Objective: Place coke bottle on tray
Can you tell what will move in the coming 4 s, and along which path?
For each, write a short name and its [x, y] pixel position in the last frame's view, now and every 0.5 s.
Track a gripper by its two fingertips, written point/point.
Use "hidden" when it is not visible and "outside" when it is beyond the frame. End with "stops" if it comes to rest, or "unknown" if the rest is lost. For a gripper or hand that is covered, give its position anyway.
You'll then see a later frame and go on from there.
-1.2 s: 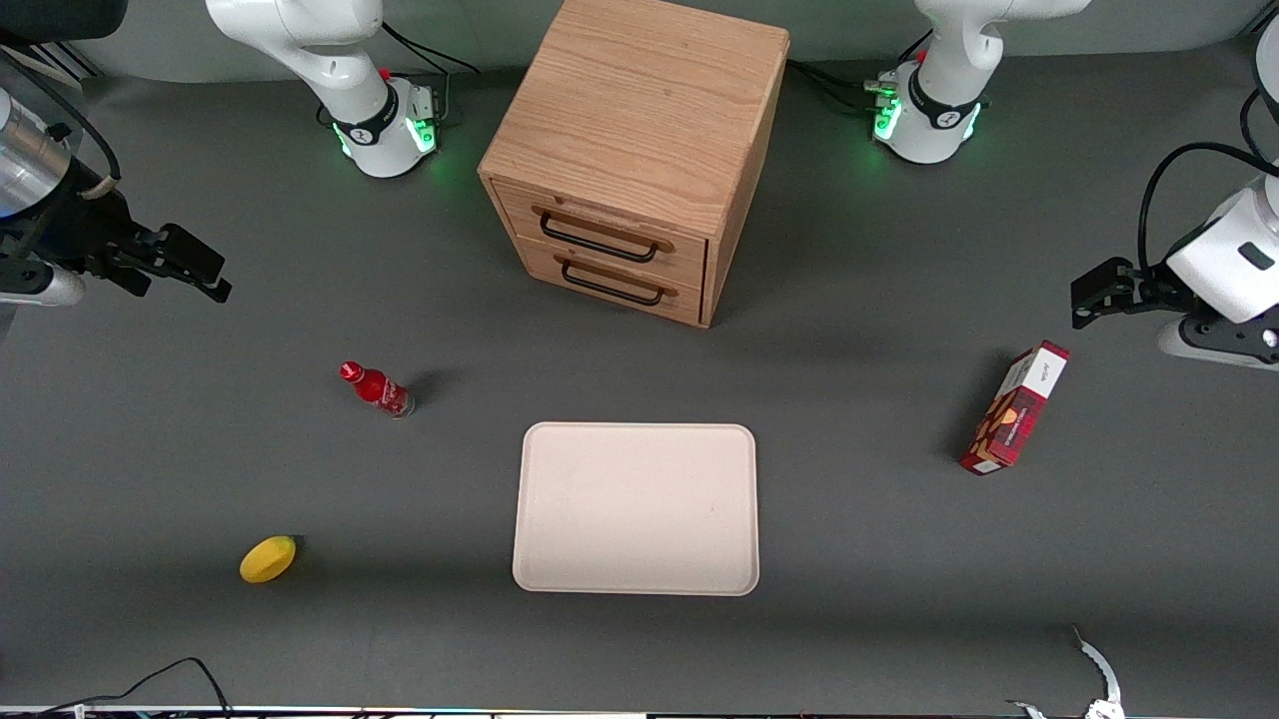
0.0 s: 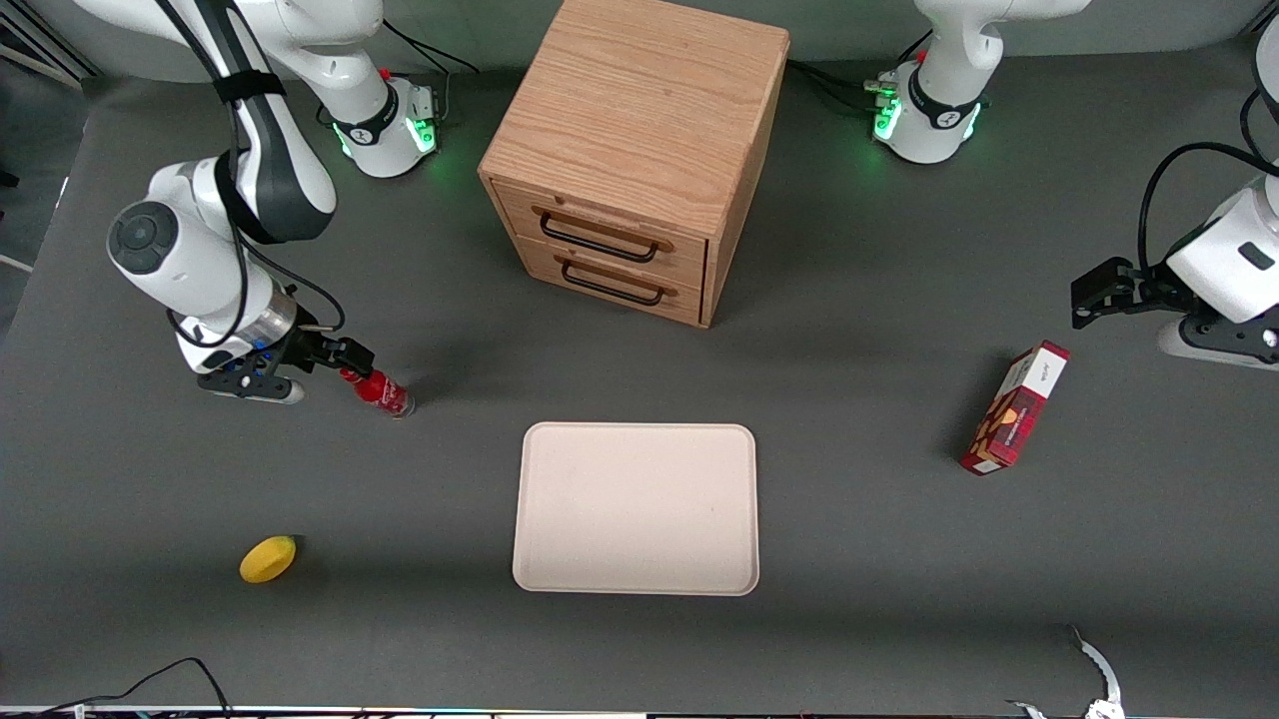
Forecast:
red coke bottle: [378, 389] [379, 389] [361, 383] [312, 367] [370, 383] [488, 485] [531, 519] stops
gripper: [315, 368]/[368, 375] [338, 373]/[372, 378] [352, 371]/[370, 372] [244, 333]/[268, 334] [326, 366]/[350, 370] [465, 471]/[485, 480] [513, 496]/[530, 507] [495, 493]/[538, 521] [354, 369]/[431, 389]

